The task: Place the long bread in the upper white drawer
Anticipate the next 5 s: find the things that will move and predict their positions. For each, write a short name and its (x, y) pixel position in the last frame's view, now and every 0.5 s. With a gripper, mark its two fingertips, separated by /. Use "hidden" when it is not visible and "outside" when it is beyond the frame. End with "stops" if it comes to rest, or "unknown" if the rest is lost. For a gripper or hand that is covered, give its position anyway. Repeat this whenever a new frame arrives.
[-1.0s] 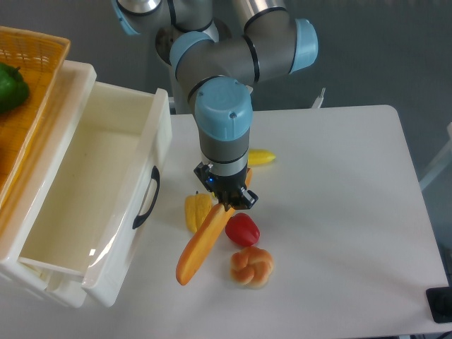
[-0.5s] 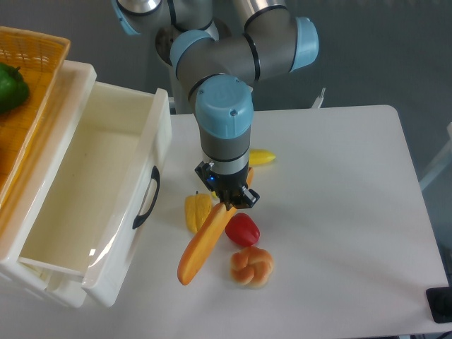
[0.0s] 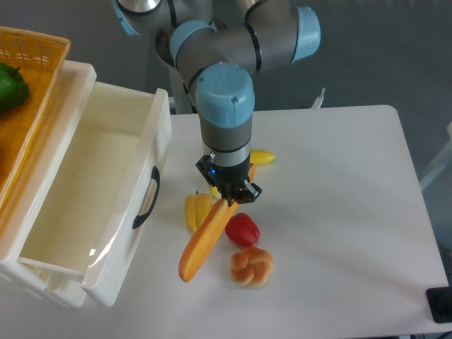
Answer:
long bread: (215, 222) (214, 199) (203, 173) (174, 164) (141, 161) (108, 157) (104, 168) (108, 183) (98, 185) stops
gripper: (230, 200)/(230, 200) (226, 179)/(226, 179) (213, 154)/(213, 154) (184, 121)/(184, 121) (138, 116)/(138, 116) (111, 125)/(111, 125) (105, 139)/(100, 137) (112, 143)/(92, 134) (113, 145)/(91, 135) (146, 151)/(121, 141) (208, 154)/(171, 139)

